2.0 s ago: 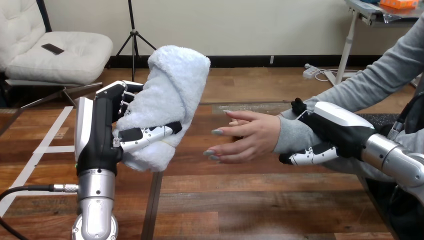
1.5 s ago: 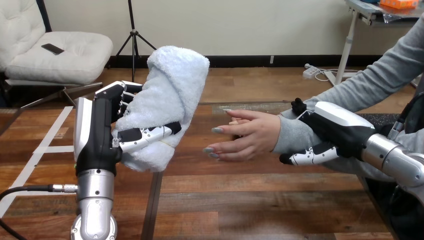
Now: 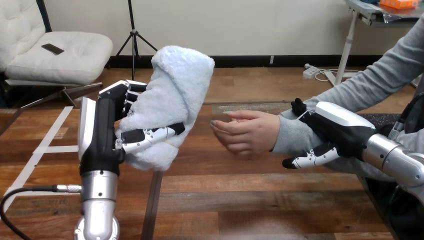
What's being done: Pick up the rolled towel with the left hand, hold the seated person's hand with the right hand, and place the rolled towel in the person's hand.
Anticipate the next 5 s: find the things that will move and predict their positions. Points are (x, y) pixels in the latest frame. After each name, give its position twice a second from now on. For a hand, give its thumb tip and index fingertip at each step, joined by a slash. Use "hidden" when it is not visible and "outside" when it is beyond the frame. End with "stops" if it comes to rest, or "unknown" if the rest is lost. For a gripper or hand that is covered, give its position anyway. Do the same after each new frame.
rolled pale blue towel: (168, 107) (164, 104) (174, 105) (183, 106) (189, 105) (196, 103) (200, 105) (205, 105) (209, 101) (214, 97) (218, 94)
left robot hand: (183, 127)/(163, 91) (181, 123)/(159, 88) (190, 124)/(169, 90) (199, 125)/(178, 91) (205, 123)/(185, 90) (211, 122)/(191, 89) (216, 123)/(195, 90) (221, 123)/(200, 91) (226, 119)/(205, 87) (231, 116)/(209, 83) (235, 113)/(213, 80)
human hand (nearer) on the left: (225, 113)/(211, 123) (225, 113)/(212, 123) (224, 115)/(211, 127) (223, 117)/(209, 131) (224, 117)/(211, 133) (225, 117)/(212, 136) (227, 118)/(211, 136) (229, 119)/(209, 136) (231, 117)/(210, 134) (232, 116)/(211, 133) (233, 115)/(212, 131)

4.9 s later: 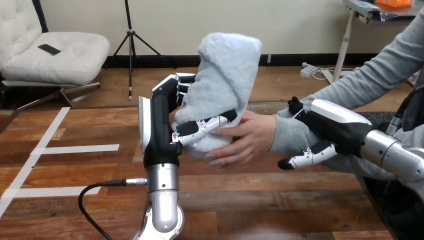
rolled pale blue towel: (218, 94) (218, 93) (219, 92) (220, 92) (222, 92) (224, 92) stops
left robot hand: (235, 113)/(213, 80) (235, 113)/(213, 79) (235, 112)/(213, 78) (237, 112)/(214, 78) (239, 111)/(216, 78) (241, 111)/(218, 78) stops
right robot hand: (279, 164)/(290, 129) (280, 166)/(290, 129) (281, 167)/(291, 129) (283, 169)/(292, 129) (288, 171)/(292, 129) (291, 171)/(292, 129) (290, 170)/(292, 129) (290, 169)/(292, 129) (289, 166)/(292, 127) (288, 164)/(292, 127) (288, 161)/(291, 127)
human hand (nearer) on the left: (233, 115)/(211, 132) (234, 115)/(214, 128) (235, 115)/(216, 127) (236, 115)/(216, 128) stops

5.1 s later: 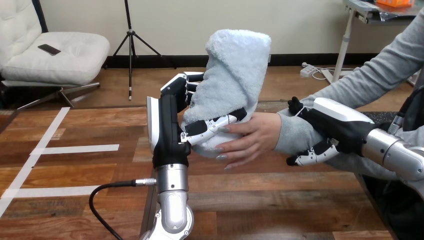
rolled pale blue towel: (227, 92) (227, 92) (226, 91) (232, 91) (232, 92) (231, 93) (232, 93) (233, 93) (234, 93) stops
left robot hand: (244, 111)/(221, 79) (244, 111)/(221, 79) (244, 110)/(221, 79) (250, 109)/(225, 79) (251, 110)/(225, 81) (250, 110)/(224, 82) (251, 110)/(225, 82) (252, 111)/(226, 82) (253, 110)/(227, 82) (252, 110)/(228, 82) (247, 106)/(228, 77)

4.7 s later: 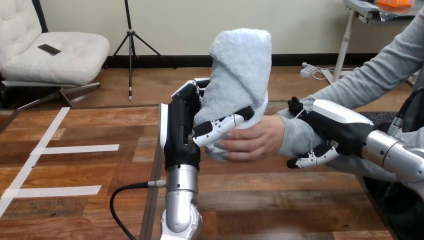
rolled pale blue towel: (235, 93) (237, 90) (238, 87) (238, 87) (240, 86) (245, 84) (248, 83) (241, 84) (240, 83) (238, 84) (233, 88)
left robot hand: (252, 111)/(228, 82) (244, 102)/(228, 74) (235, 94)/(228, 68) (223, 90)/(226, 62) (215, 87)/(224, 57) (211, 83)/(219, 52) (204, 80)/(210, 49) (177, 85)/(187, 50) (137, 96)/(146, 61) (113, 106)/(120, 71) (113, 110)/(121, 73)
human hand (nearer) on the left: (245, 117)/(223, 135) (246, 117)/(224, 130) (247, 116)/(224, 126) (247, 116)/(225, 126) (248, 115)/(227, 126) (251, 114)/(229, 125) (252, 114)/(230, 125) (248, 114)/(227, 126) (247, 113)/(225, 126) (245, 113)/(222, 127) (241, 114)/(217, 130)

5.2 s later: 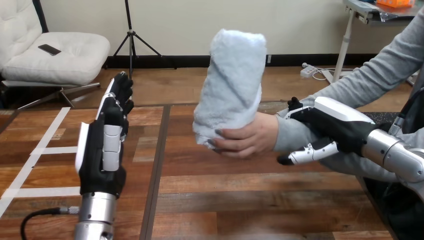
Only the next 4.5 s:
rolled pale blue towel: (230, 89) (231, 92) (230, 97) (228, 102) (227, 107) (225, 111) (227, 114) (227, 115) (227, 117) (228, 118)
left robot hand: (114, 110)/(123, 72) (114, 112)/(126, 74) (114, 114)/(124, 78) (121, 118)/(129, 81) (129, 130)/(136, 90) (136, 141)/(142, 100) (138, 150)/(141, 104) (131, 148)/(133, 93) (135, 149)/(138, 85) (133, 151)/(141, 85)
right robot hand: (278, 160)/(283, 125) (274, 152)/(278, 123) (278, 141)/(275, 120) (295, 123)/(279, 104) (314, 103)/(285, 75) (331, 88)/(287, 52) (340, 104)/(280, 61) (348, 117)/(283, 66) (342, 128)/(276, 72) (336, 138)/(273, 79)
human hand (nearer) on the left: (240, 115)/(215, 131) (240, 117)/(216, 132) (240, 119)/(216, 136) (238, 123)/(215, 140) (238, 128)/(215, 145) (238, 132)/(215, 150) (240, 134)/(216, 151) (240, 135)/(217, 152) stops

